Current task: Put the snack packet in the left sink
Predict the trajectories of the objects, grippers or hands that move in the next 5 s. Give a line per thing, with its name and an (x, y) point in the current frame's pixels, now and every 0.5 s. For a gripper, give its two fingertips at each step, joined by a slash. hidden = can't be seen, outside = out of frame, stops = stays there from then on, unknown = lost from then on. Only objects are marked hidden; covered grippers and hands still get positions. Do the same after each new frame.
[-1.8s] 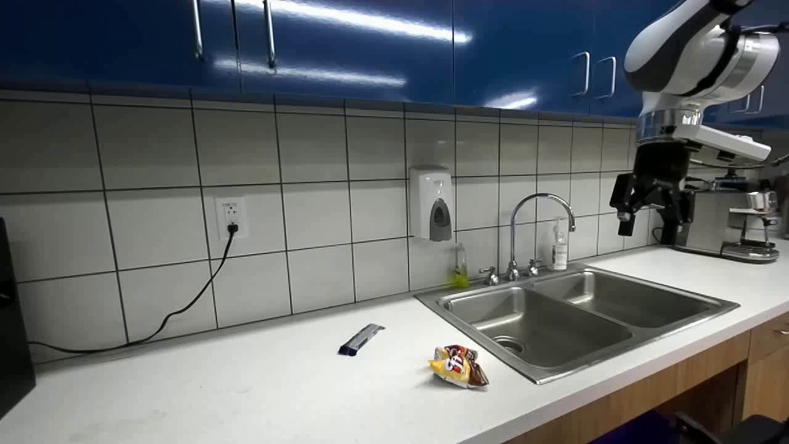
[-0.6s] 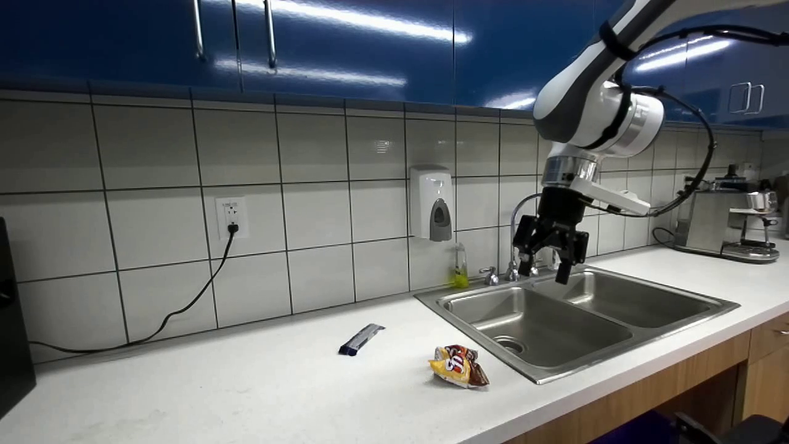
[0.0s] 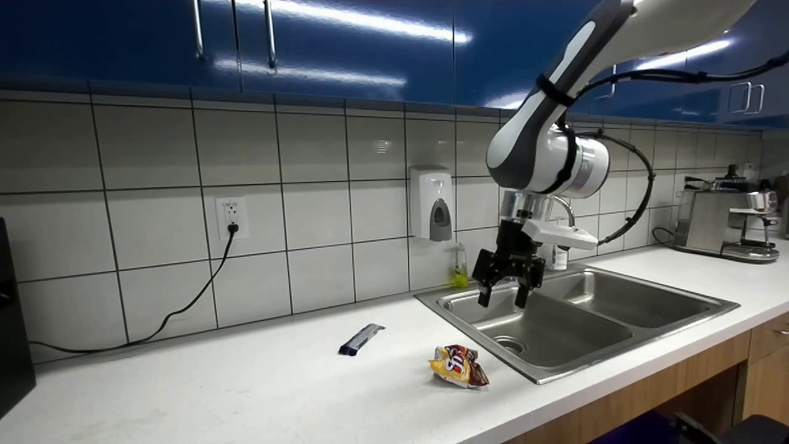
gripper: (518, 305)/(486, 305) (492, 322)/(458, 326) (476, 337)/(441, 342) (473, 339)/(438, 343) (476, 341)/(442, 345) (485, 350)/(450, 354) (477, 356)/(443, 361) (474, 358)/(440, 363) (469, 356)/(435, 360) (470, 358)/(437, 361) (459, 362)/(445, 363)

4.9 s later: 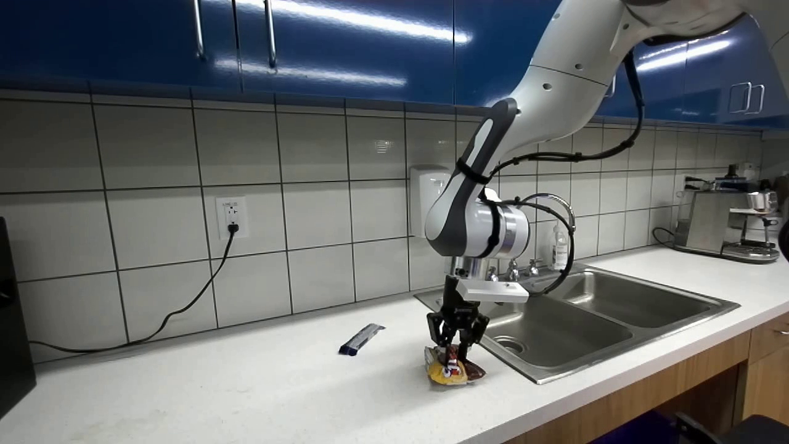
yellow and brown snack packet: (454, 366) (447, 364) (443, 356) (438, 348) (442, 336) (452, 322) (474, 312) (498, 308) (512, 308) stops
gripper: (460, 361)/(444, 363) (450, 359)/(449, 359) (448, 357)/(448, 357) (442, 343)/(442, 343) (440, 330)/(440, 330) (456, 318)/(455, 318) (478, 307)/(477, 307) (500, 305)/(500, 305) (520, 304)/(519, 304) stops

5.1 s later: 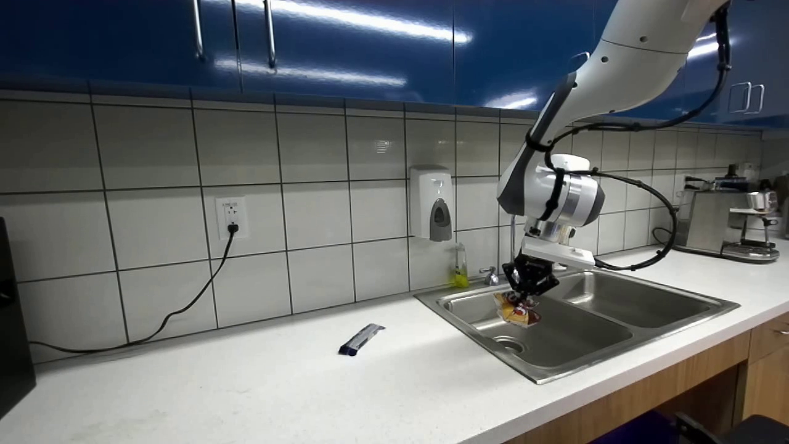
yellow and brown snack packet: (517, 310) (525, 313) (528, 324) (530, 339) (533, 352) stops
gripper: (520, 306)/(519, 306) (528, 310)/(528, 310) (531, 321)/(530, 321) (533, 337)/(533, 337) (535, 350)/(535, 350) (535, 357)/(534, 357) (538, 359)/(530, 358) (547, 354)/(520, 350) (546, 340)/(513, 335) (548, 329)/(514, 323) (552, 320)/(518, 317)

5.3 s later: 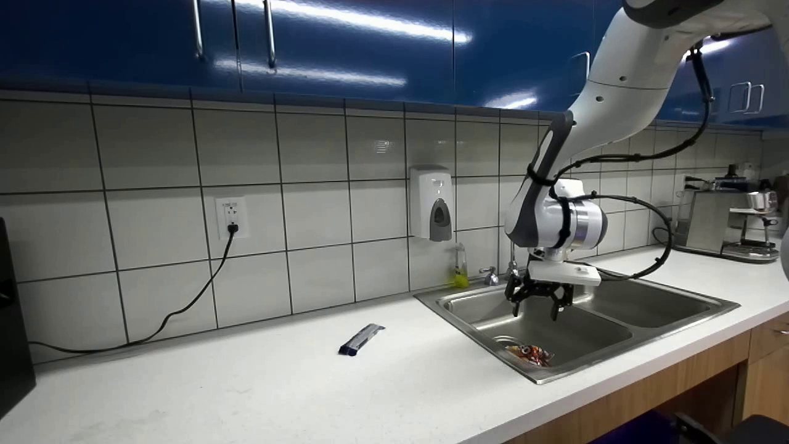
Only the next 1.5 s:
gripper: (551, 318)/(517, 316) (546, 315)/(511, 316) (537, 316)/(504, 321) (523, 318)/(490, 326)

